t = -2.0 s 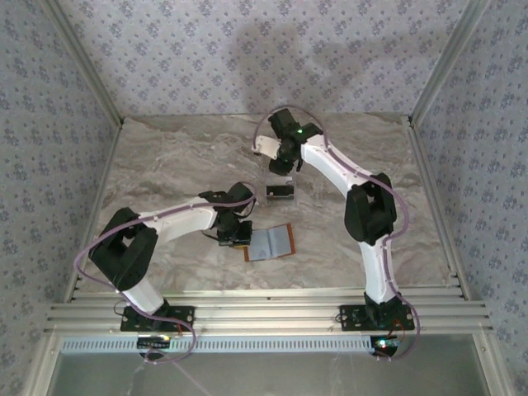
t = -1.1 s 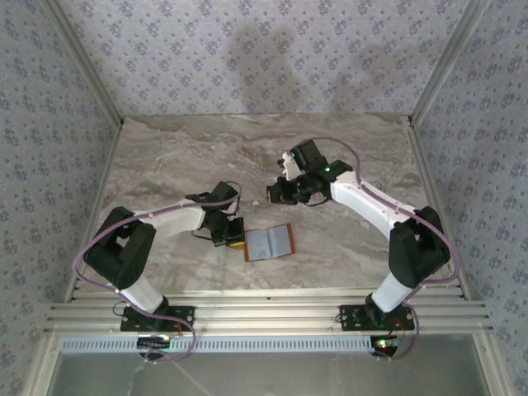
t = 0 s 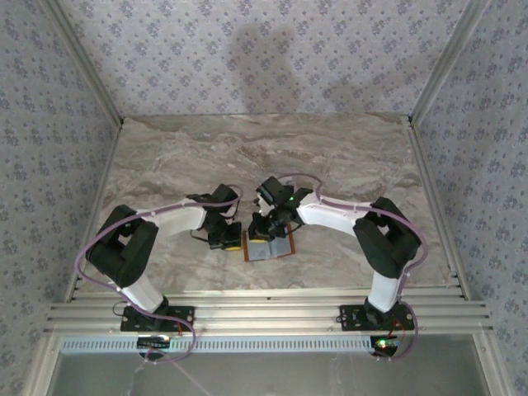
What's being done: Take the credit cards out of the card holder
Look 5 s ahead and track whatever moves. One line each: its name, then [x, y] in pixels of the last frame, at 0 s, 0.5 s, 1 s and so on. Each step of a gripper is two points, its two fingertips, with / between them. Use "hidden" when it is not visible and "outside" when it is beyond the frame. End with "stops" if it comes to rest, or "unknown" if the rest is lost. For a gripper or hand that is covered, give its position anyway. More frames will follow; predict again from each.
robot's left gripper: [225, 238]/[225, 237] [225, 238]/[225, 237] [225, 238]/[225, 237] [225, 238]/[225, 237] [224, 238]/[225, 237] [225, 235]/[226, 235] [235, 229]/[236, 229] [246, 231]/[246, 231] stops
robot's right gripper: [250, 241]/[252, 241] [250, 248]/[253, 249] [251, 245]/[260, 245] [259, 243]/[273, 242] [273, 244]/[288, 241] [287, 246]/[300, 245] [286, 241]/[297, 240] [269, 237]/[275, 238] [262, 237]/[267, 239] [266, 241]/[270, 242] [270, 241]/[274, 242]

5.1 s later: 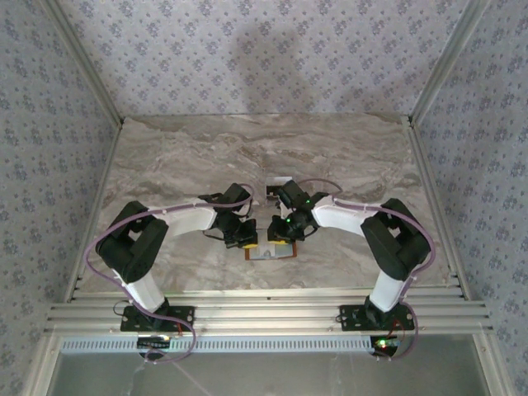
white card with grey print: [263, 244] [263, 244] [263, 244] [263, 243] [266, 243] [272, 242] [276, 236] [280, 230] [291, 220] [297, 208] [287, 188]
robot's right gripper: [270, 241]/[275, 242] [273, 241]/[277, 242] [270, 242]/[274, 243] [270, 241]/[272, 242] [272, 240]/[273, 241] [278, 240]/[279, 240] [281, 237]/[282, 237] [284, 230]/[284, 230] [294, 213]/[294, 213] [301, 207]/[301, 207] [288, 182]/[288, 182]

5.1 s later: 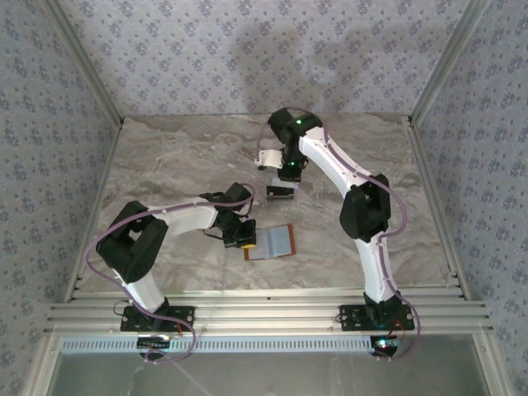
robot's left gripper: [242, 235]/[242, 235] [241, 236]/[242, 236] [240, 236]/[240, 236] [240, 236]/[240, 236] [239, 236]/[240, 236] [239, 232]/[239, 232] [237, 225]/[237, 225] [224, 230]/[225, 230] [222, 235]/[222, 235] stops
robot's right gripper: [286, 179]/[286, 179] [281, 173]/[281, 173] [280, 178]/[280, 178] [278, 181]/[278, 179] [277, 177]/[277, 172] [280, 166]/[282, 158] [287, 176]/[293, 172] [275, 203]/[278, 203] [254, 232]/[256, 232] [246, 242]/[249, 243] [245, 244]/[250, 245]

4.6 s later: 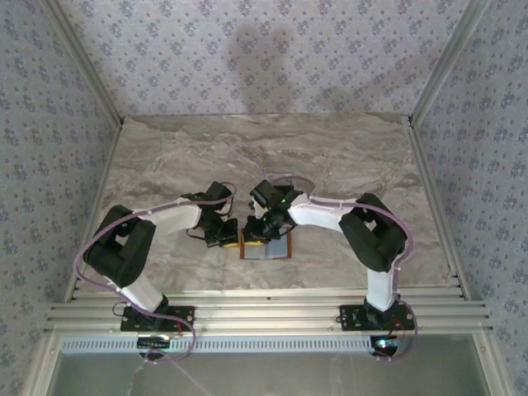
robot's left gripper: [222, 235]/[223, 235] [222, 235]/[223, 235] [222, 235]/[223, 235] [222, 235]/[223, 235] [222, 235]/[222, 235] [231, 228]/[231, 228] [236, 232]/[237, 232] stops
robot's right gripper: [245, 243]/[249, 243] [245, 245]/[251, 246] [249, 245]/[258, 246] [260, 246]/[271, 245] [275, 243]/[287, 241] [285, 247]/[296, 245] [282, 240]/[287, 240] [265, 240]/[267, 240] [258, 239]/[263, 240] [260, 240]/[265, 241] [263, 241]/[268, 242]

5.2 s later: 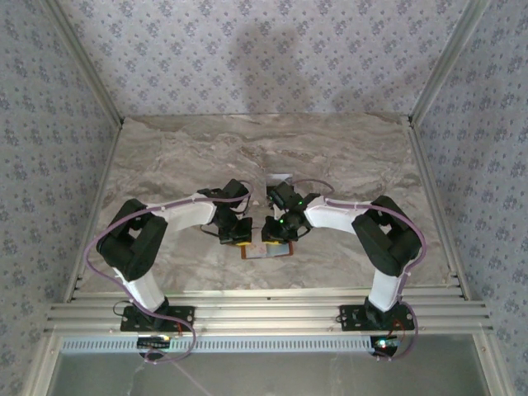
pale pink card: [257, 243] [257, 243] [257, 243] [257, 243] [257, 243] [257, 243] [256, 243] [258, 243] [260, 243] [266, 243] [274, 241]
robot's right gripper: [264, 242]/[268, 242] [264, 242]/[266, 243] [263, 242]/[266, 243] [263, 242]/[266, 243] [262, 242]/[265, 243] [261, 241]/[264, 242] [257, 239]/[260, 241] [258, 239]/[260, 241] [262, 238]/[264, 239] [268, 240]/[268, 240] [277, 237]/[277, 237]

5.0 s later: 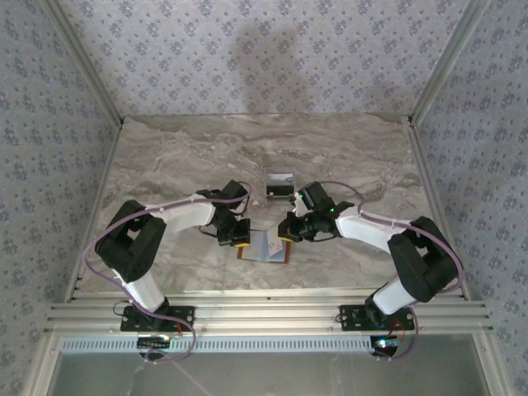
pale pink card: [275, 241] [286, 231] [297, 219] [291, 192] [285, 169] [280, 166] [279, 168] stops
robot's right gripper: [278, 236]/[278, 236] [287, 226]/[287, 226] [296, 216]/[296, 216] [289, 186]/[289, 186] [284, 168]/[284, 168] [279, 164]/[279, 164] [279, 169]/[279, 169] [277, 166]/[277, 162] [275, 158]/[276, 153] [281, 151]/[285, 148] [279, 192]/[282, 193]

